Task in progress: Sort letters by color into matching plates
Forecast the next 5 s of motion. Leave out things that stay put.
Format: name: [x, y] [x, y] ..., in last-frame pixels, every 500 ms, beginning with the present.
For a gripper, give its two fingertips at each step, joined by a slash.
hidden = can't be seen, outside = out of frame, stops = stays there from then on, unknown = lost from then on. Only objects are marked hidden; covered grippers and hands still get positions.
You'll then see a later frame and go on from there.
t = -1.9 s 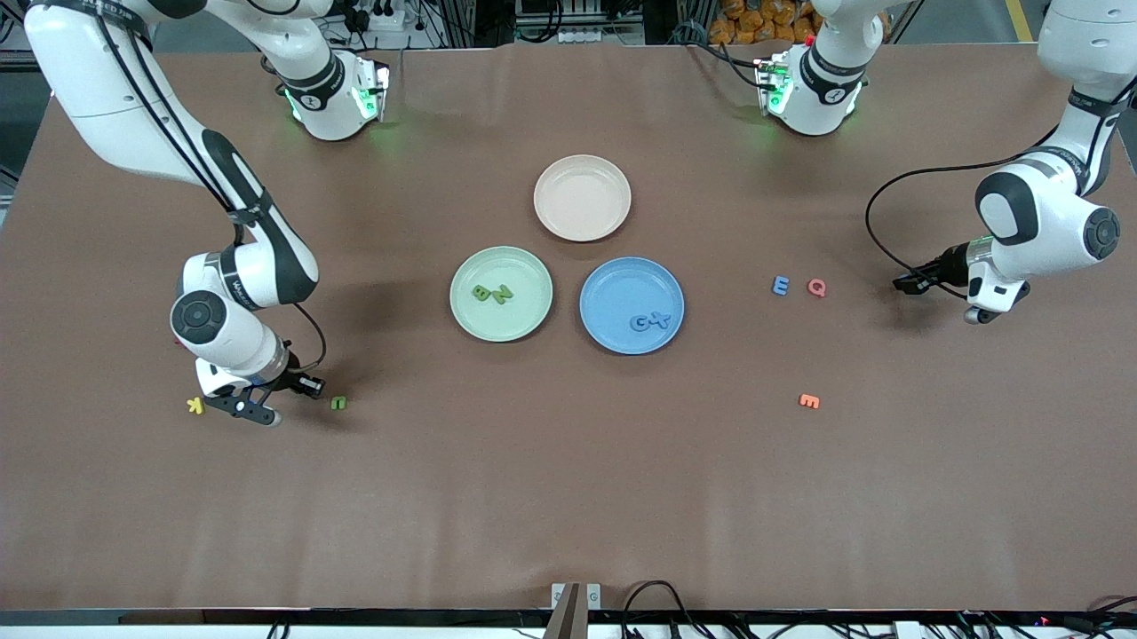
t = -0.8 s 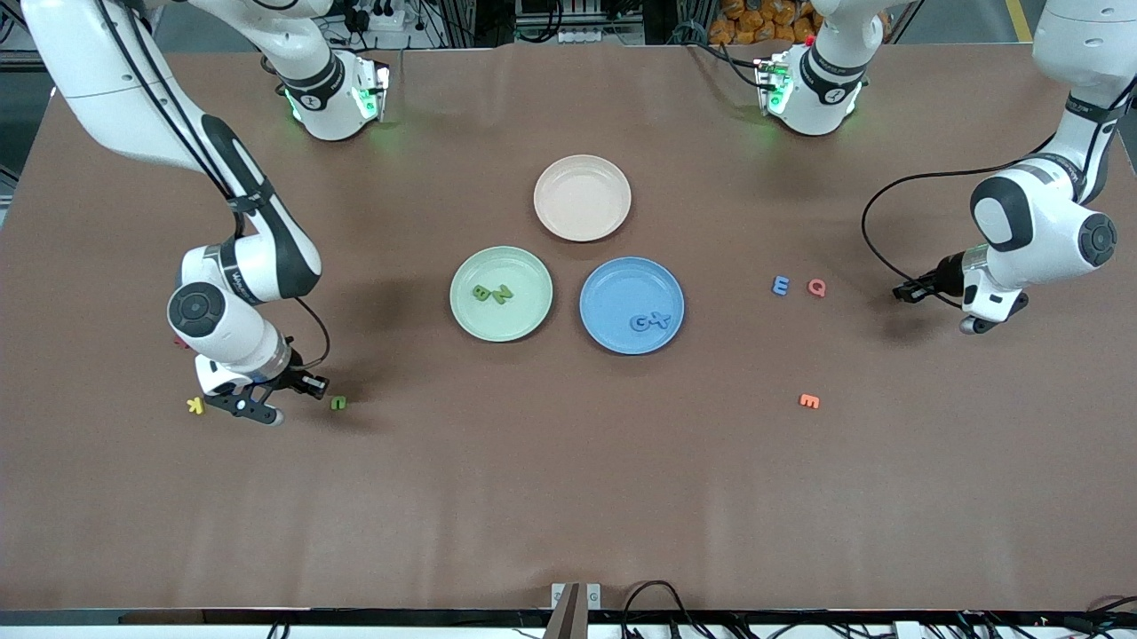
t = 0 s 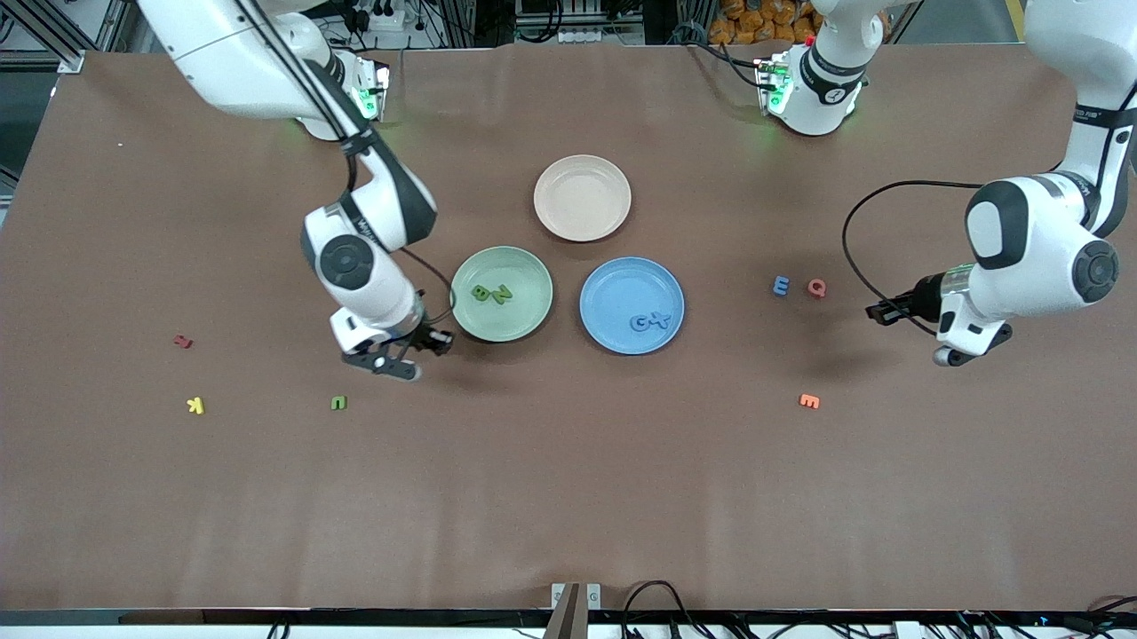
robot's left gripper: [870, 313]/[881, 307] [799, 313]/[810, 305] [723, 296]/[733, 287] [670, 291]/[680, 283] [640, 305]/[652, 295] [629, 323]/[663, 293] [668, 324]/[705, 295] [723, 318]/[765, 297] [777, 307]/[824, 293] [764, 278]/[812, 271] [747, 267]/[794, 273]
robot's right gripper: [421, 347]/[438, 351] [479, 310]/[495, 314] [489, 296]/[513, 301] [468, 299]/[512, 308] [395, 348]/[439, 360] [325, 370]/[369, 383] [305, 378]/[348, 391] [298, 395]/[343, 405] [301, 402]/[348, 404] [312, 402]/[359, 403] [316, 405]/[363, 405]

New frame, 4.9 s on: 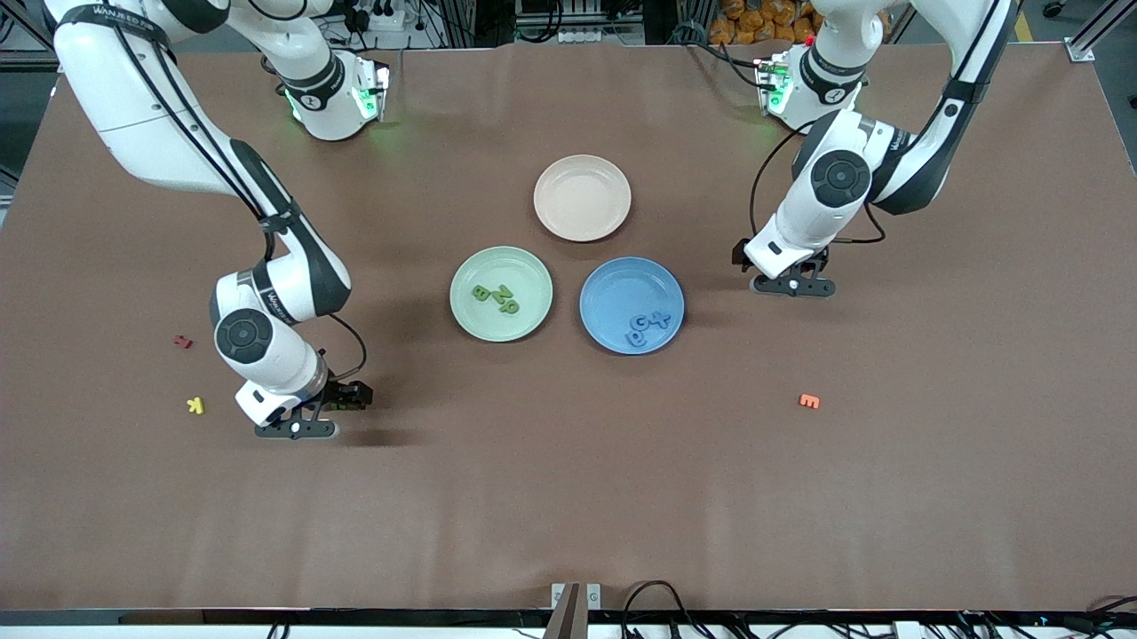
robot's left gripper: [745, 268]/[793, 271] [750, 268]/[795, 281] [748, 260]/[791, 275] [767, 269]/[809, 287] [765, 274]/[808, 290] [761, 275]/[804, 286] [758, 273]/[800, 285] [757, 275]/[794, 285] [760, 277]/[795, 287] [766, 280]/[793, 288] [773, 284]/[785, 288]

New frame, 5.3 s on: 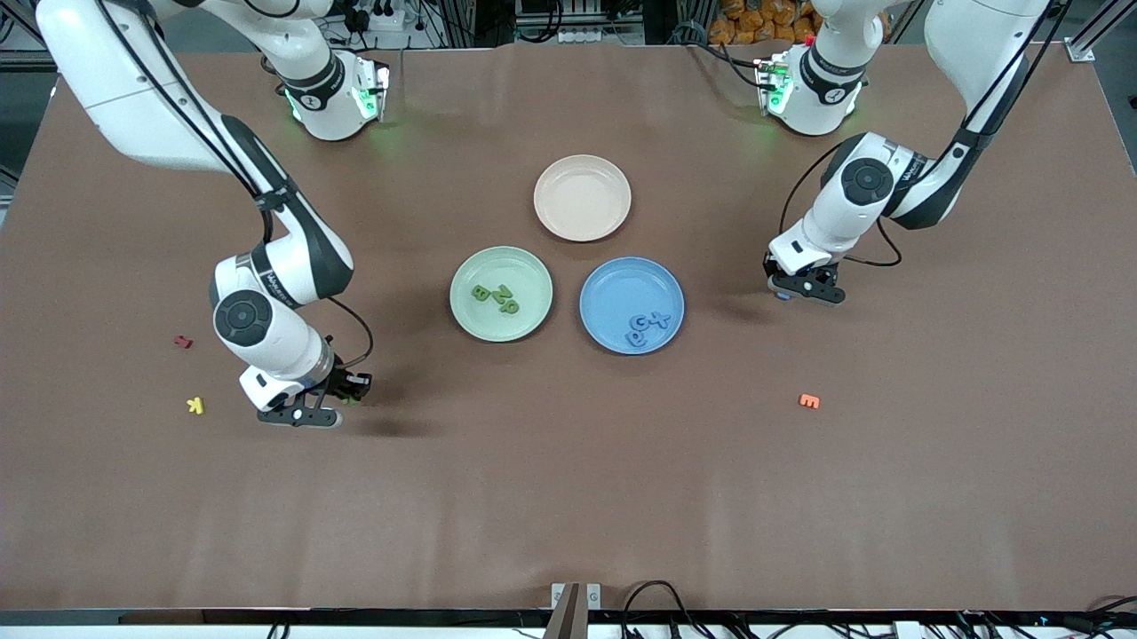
green blocky letter: [345, 398] [392, 373] [438, 348] [474, 328] hidden hidden [508, 327] stops
blue letter E: [782, 291] [759, 290] [737, 289] [710, 286] [684, 282] hidden hidden hidden hidden [629, 289] [629, 289]
robot's left gripper: [777, 288]/[789, 291] [773, 296]/[787, 299] [733, 290]/[747, 292] [703, 281]/[716, 283] [665, 276]/[678, 276] [642, 278]/[655, 277] [630, 294]/[649, 292] [619, 300]/[663, 297] [645, 302]/[692, 297] [682, 300]/[734, 298] [763, 308]/[820, 306]
robot's right gripper: [343, 396]/[356, 397] [386, 367]/[399, 370] [440, 343]/[452, 345] [479, 317]/[492, 318] [496, 302]/[510, 303] [481, 301]/[520, 304] [413, 338]/[461, 341] [315, 373]/[365, 376] [240, 384]/[291, 386] [197, 387]/[249, 389] [145, 357]/[204, 360]

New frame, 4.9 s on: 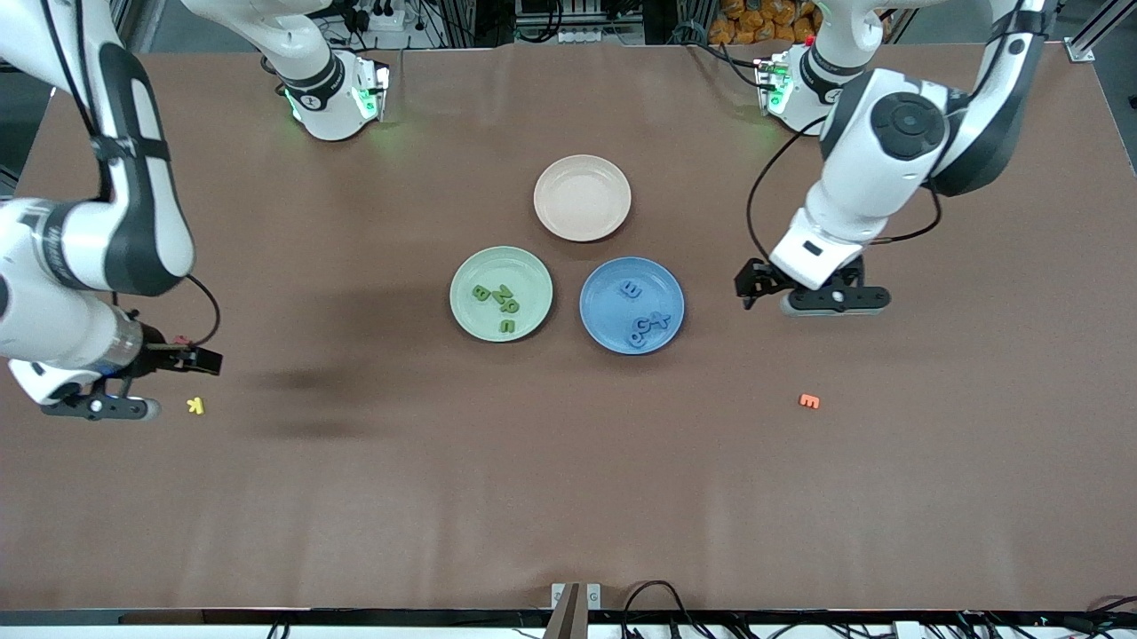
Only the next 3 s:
robot's left gripper: [746, 305]/[802, 304] [834, 319]/[895, 316] [946, 290]/[1014, 279] [1011, 246]/[1084, 231] [1018, 244]/[1090, 228] [993, 241]/[1067, 232] [985, 247]/[1058, 238]
robot's right gripper: [160, 367]/[217, 370] [89, 316]/[156, 321] [23, 254]/[100, 259] [30, 226]/[104, 229] [43, 233]/[113, 238] [36, 246]/[107, 251] [27, 258]/[99, 263]

